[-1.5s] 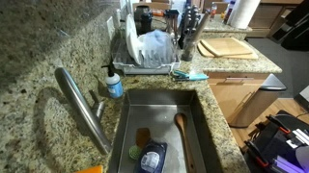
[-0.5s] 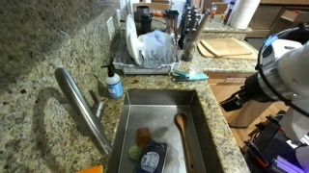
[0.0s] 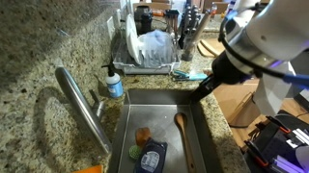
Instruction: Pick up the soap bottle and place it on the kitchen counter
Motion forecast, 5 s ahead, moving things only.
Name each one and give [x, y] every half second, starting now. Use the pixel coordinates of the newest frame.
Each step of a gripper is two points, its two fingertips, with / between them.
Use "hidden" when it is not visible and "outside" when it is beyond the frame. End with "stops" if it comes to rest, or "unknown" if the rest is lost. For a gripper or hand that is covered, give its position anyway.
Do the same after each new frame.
gripper: [206, 82]/[191, 97] [202, 74]/[191, 90] [188, 85]/[180, 103] [156, 82]/[145, 95] [143, 77]/[129, 88] [125, 78]/[110, 86] [128, 83]/[115, 91] [124, 84]/[111, 91] [122, 84]/[109, 91] [121, 82]/[110, 92] [118, 81]/[109, 92]

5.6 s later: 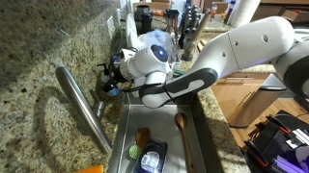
blue and white soap pump bottle: [110, 82] [108, 83] [107, 85] [111, 80] [111, 81] [111, 75] [136, 55] [169, 52] [200, 60] [224, 65] [236, 71]
gripper: [112, 77]/[103, 88] [107, 75]/[99, 88] [104, 73]/[95, 85] [109, 70]/[102, 78] [111, 71]/[102, 77] [111, 69]/[98, 73] [135, 37]/[122, 41] [180, 47]/[167, 51] [216, 67]/[202, 67] [240, 50]/[228, 45] [273, 37]/[263, 29]

